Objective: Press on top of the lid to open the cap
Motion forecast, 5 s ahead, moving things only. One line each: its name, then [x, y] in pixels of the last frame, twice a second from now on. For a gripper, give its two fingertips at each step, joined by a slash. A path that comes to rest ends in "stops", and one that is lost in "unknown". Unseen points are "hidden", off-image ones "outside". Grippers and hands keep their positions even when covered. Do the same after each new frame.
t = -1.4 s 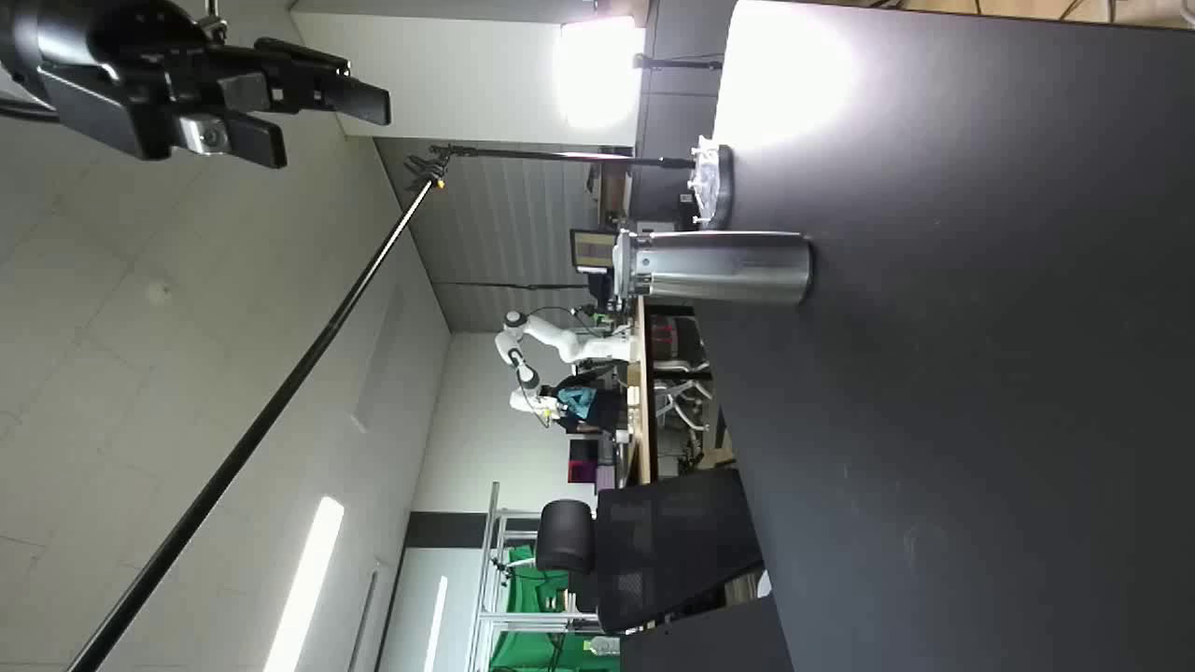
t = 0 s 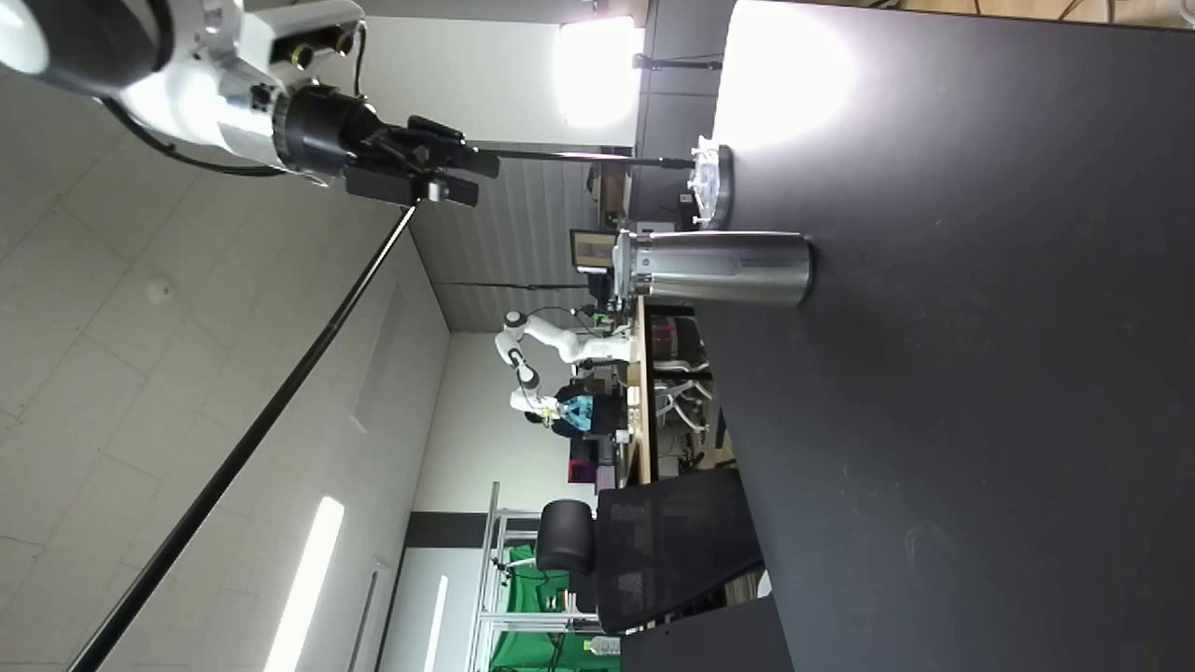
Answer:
black two-finger gripper: [499, 166]/[476, 194] [549, 215]/[537, 228] [579, 245]/[573, 248] [582, 245]/[577, 248] [592, 246]/[589, 250] [606, 248]/[603, 255] [614, 250]/[612, 258] [612, 263]/[606, 273] stops

